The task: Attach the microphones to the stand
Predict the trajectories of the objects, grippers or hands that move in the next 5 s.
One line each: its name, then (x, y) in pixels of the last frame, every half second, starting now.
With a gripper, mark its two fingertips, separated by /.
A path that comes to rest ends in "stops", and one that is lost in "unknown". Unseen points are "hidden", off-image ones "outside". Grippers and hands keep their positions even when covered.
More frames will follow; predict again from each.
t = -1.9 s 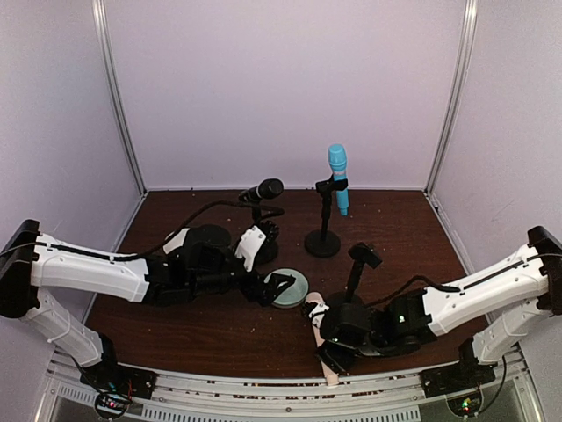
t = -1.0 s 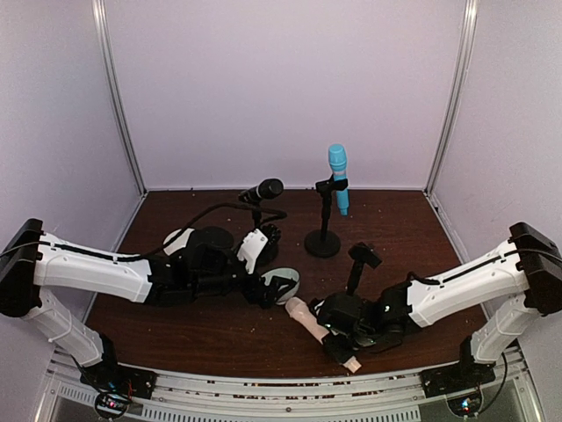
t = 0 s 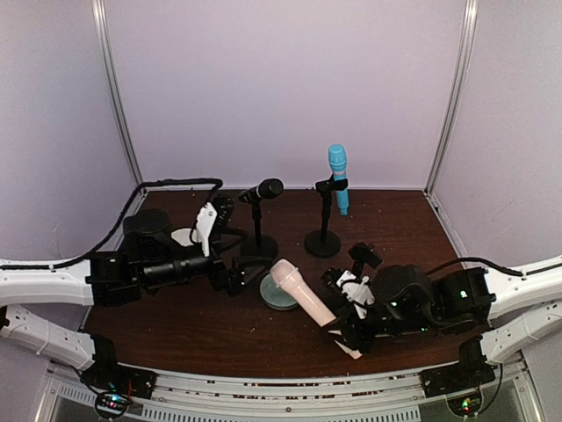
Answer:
pink microphone: (310, 303) (302, 284) (294, 266) (287, 248) (282, 255) (275, 264) (269, 273) (270, 265) (277, 251) stops
robot's left gripper: (249, 236)/(271, 262) (253, 222)/(266, 250) (283, 238)/(290, 259) (296, 235)/(300, 248) (293, 234)/(295, 242) (281, 277)/(283, 289) (274, 269)/(279, 279) (271, 261)/(277, 272) (271, 267)/(279, 287) (282, 275)/(285, 287) (280, 272)/(284, 283)
robot's right gripper: (322, 330)/(330, 320) (300, 290)/(307, 279) (296, 281)/(303, 270) (293, 280)/(302, 270) (291, 290)/(309, 263) (295, 265)/(315, 236) (260, 269)/(284, 249) (264, 250)/(277, 242) (278, 238)/(288, 227) (281, 241)/(290, 230) (266, 245)/(283, 225)

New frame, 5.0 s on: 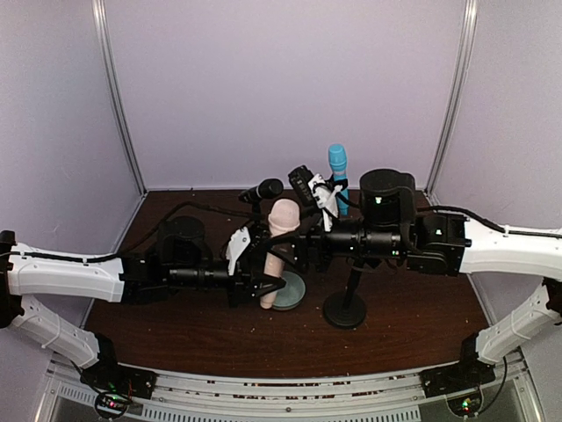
pink microphone: (278, 249) (278, 251) (286, 245) (285, 247) (286, 247) (289, 250) (289, 250) (288, 250) (289, 252) (291, 254) (293, 256)
robot's left gripper: (280, 272)/(284, 283) (276, 268)/(283, 287) (278, 281)/(280, 303) (283, 281)/(284, 303) (285, 287)/(285, 300) (284, 291)/(284, 304) (283, 291)/(283, 304) (283, 292)/(284, 304) (284, 293)/(284, 305) stops
robot's right gripper: (266, 243)/(282, 225) (271, 241)/(280, 229) (286, 242)/(288, 225) (283, 243)/(285, 226) (289, 249)/(296, 222) (360, 249)/(377, 237) (368, 255)/(383, 249) (368, 265)/(382, 257) (367, 264)/(374, 258) (367, 267)/(370, 264) (368, 272)/(369, 269)

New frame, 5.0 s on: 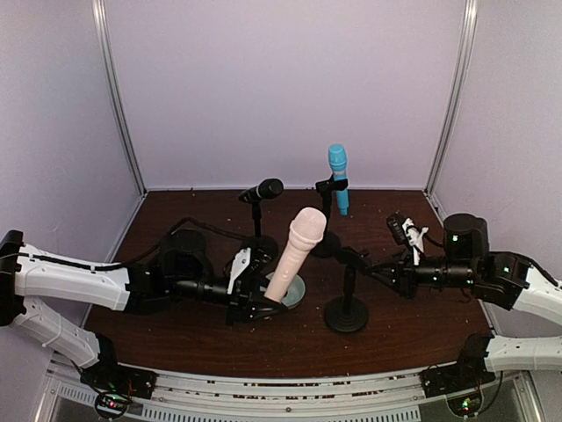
pink microphone: (293, 256) (292, 258) (275, 252) (248, 248) (248, 256) (245, 255) (244, 256) (245, 259) (248, 259) (251, 260) (254, 259)
black microphone stand: (349, 293) (341, 304) (312, 317) (285, 319) (288, 321) (287, 322) (286, 327) stops
robot's left gripper: (285, 296)/(286, 308) (284, 297)/(284, 309) (270, 292)/(271, 305) (249, 288)/(250, 301) (244, 295)/(246, 308) (241, 294)/(243, 307) (238, 294)/(241, 307) (239, 297)/(241, 310) (241, 298)/(243, 310) stops
robot's right gripper: (367, 271)/(369, 268) (360, 280)/(362, 277) (328, 292)/(329, 289) (300, 294)/(301, 290) (301, 299)/(305, 280) (305, 297)/(313, 274) (295, 320)/(298, 299) (310, 324)/(314, 294) (309, 317)/(316, 276) (300, 322)/(301, 288) (299, 312)/(299, 294)

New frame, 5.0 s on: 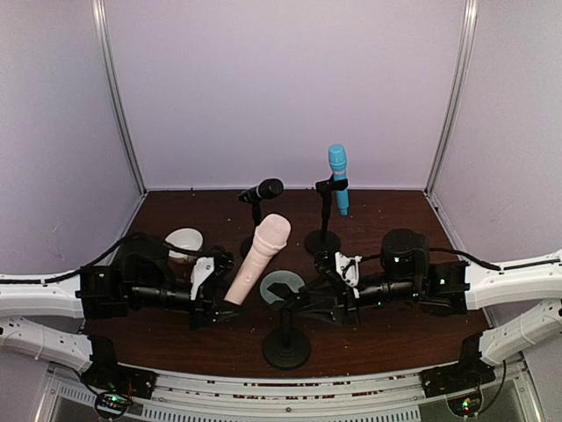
pink microphone: (255, 259) (265, 273) (273, 280) (277, 276) (279, 276) (285, 285) (285, 288) (254, 276) (224, 245) (219, 232) (219, 233)
black microphone stand: (286, 329) (286, 329) (285, 329) (284, 329) (284, 329) (285, 332) (285, 332) (258, 324) (231, 289) (230, 276) (230, 276)
robot's left gripper: (244, 298)/(247, 310) (249, 301)/(251, 314) (257, 312)/(259, 325) (264, 307)/(267, 320) (264, 307)/(267, 320) (253, 281)/(263, 317) (286, 286)/(290, 310) (256, 285)/(259, 304) (220, 238)/(230, 249) (209, 224)/(230, 243) (171, 222)/(201, 244)
robot's right gripper: (299, 312)/(299, 294) (299, 311)/(299, 294) (295, 308)/(295, 293) (293, 302)/(294, 289) (294, 310)/(300, 281) (313, 318)/(319, 285) (328, 321)/(335, 289) (328, 315)/(338, 284) (327, 290)/(346, 264) (324, 280)/(349, 254) (357, 227)/(395, 216)

